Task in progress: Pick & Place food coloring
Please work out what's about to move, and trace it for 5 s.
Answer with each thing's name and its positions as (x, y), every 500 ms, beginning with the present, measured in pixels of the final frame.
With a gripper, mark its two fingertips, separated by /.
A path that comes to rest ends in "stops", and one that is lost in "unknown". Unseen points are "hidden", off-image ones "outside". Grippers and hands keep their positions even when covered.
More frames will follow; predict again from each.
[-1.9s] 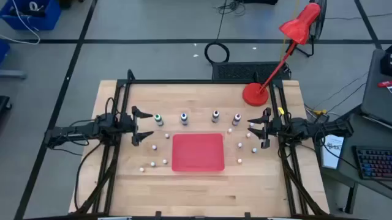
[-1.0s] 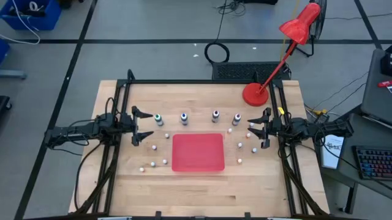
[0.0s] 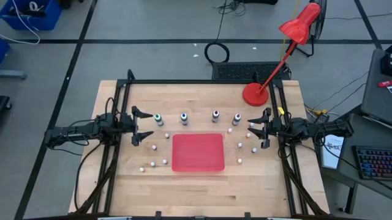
robot's right gripper: (248, 126)/(249, 120) (248, 126)/(249, 120) (248, 126)/(249, 120) (249, 125)/(248, 121) (250, 121)/(250, 117) (255, 119)/(260, 115) (249, 124)/(253, 119) (250, 124)/(256, 119) (249, 124)/(255, 120) (246, 125)/(252, 120) (248, 123)/(250, 122)

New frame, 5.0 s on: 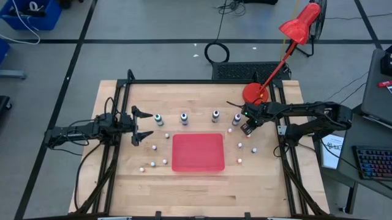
robot's right gripper: (248, 123)/(250, 122) (243, 125)/(245, 123) (215, 130)/(215, 128) (197, 147)/(197, 144) (203, 152)/(203, 150) (205, 153)/(205, 151) (203, 154)/(204, 147) (220, 131)/(222, 123) (228, 127)/(230, 120) (227, 130)/(230, 123) (226, 132)/(228, 124)

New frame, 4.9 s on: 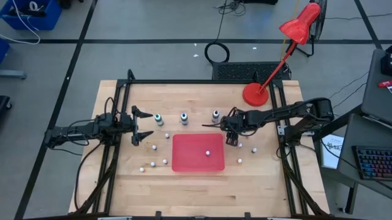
robot's right gripper: (226, 131)/(228, 124) (227, 132)/(229, 125) (227, 134)/(229, 126) (230, 134)/(232, 127) (230, 134)/(232, 127) (230, 132)/(231, 129) (229, 133)/(229, 132) (220, 134)/(220, 132) (210, 139)/(210, 138) (200, 164)/(199, 162) (205, 170)/(205, 169)

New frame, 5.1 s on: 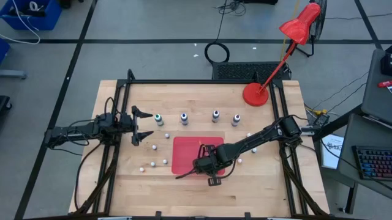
robot's right gripper: (206, 169)/(206, 167) (208, 169)/(208, 164) (226, 153)/(227, 146) (249, 138)/(253, 132) (244, 139)/(248, 133) (247, 139)/(251, 133) (243, 132)/(248, 127) (243, 134)/(247, 129) (243, 134)/(247, 129) (243, 135)/(244, 134) (217, 139)/(218, 136)

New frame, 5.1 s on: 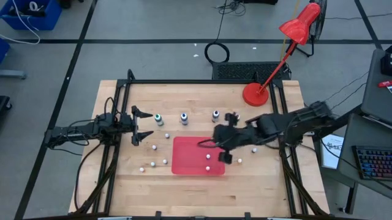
robot's right gripper: (212, 139)/(213, 136) (211, 153)/(211, 150) (213, 161)/(213, 159) (213, 163)/(213, 161) (213, 165)/(214, 157) (227, 150)/(229, 142) (238, 146)/(242, 139) (236, 147)/(239, 142) (236, 146)/(238, 144) (225, 138)/(226, 136) (211, 139)/(212, 136)

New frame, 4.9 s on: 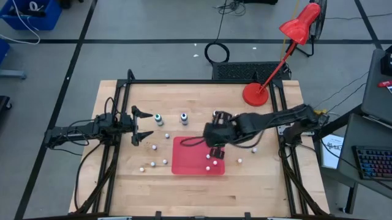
robot's right gripper: (211, 135)/(212, 133) (213, 150)/(213, 148) (213, 153)/(213, 151) (213, 156)/(214, 149) (223, 155)/(226, 148) (237, 161)/(241, 154) (236, 165)/(239, 159) (236, 163)/(239, 158) (234, 159)/(235, 157) (213, 145)/(213, 143) (205, 147)/(205, 145)

